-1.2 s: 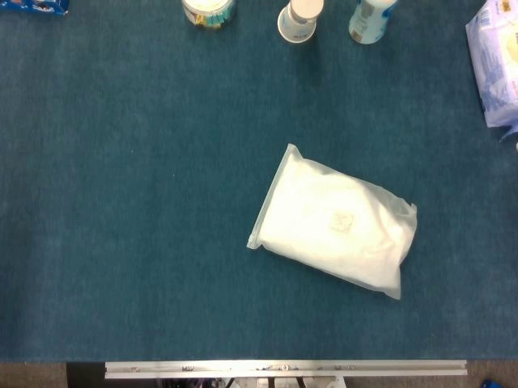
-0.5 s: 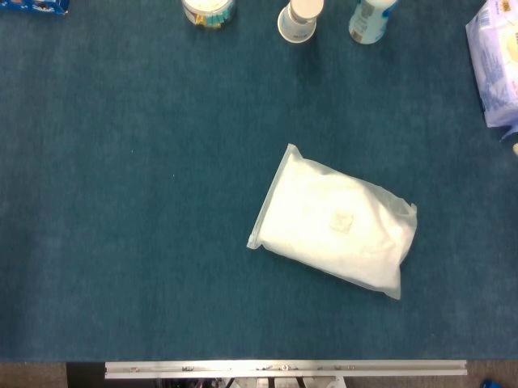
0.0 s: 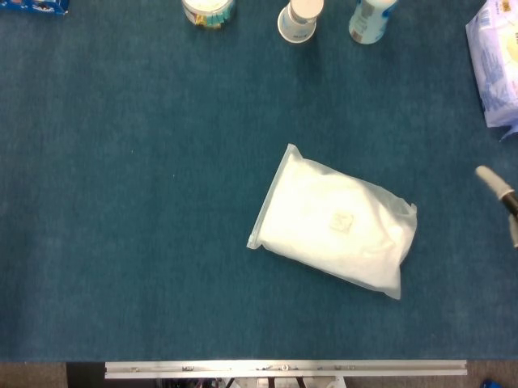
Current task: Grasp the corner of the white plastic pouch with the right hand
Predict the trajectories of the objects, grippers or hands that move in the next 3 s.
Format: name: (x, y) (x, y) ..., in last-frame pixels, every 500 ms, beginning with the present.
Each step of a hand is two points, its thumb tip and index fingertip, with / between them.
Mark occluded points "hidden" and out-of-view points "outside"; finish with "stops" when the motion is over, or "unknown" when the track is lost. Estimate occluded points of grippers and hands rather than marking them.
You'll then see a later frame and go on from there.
right robot hand: (512, 217)/(478, 169) (451, 233)/(417, 206) (416, 235)/(385, 214) (413, 236)/(382, 217) (406, 237)/(373, 217) (409, 236)/(376, 217) (413, 232)/(378, 211)

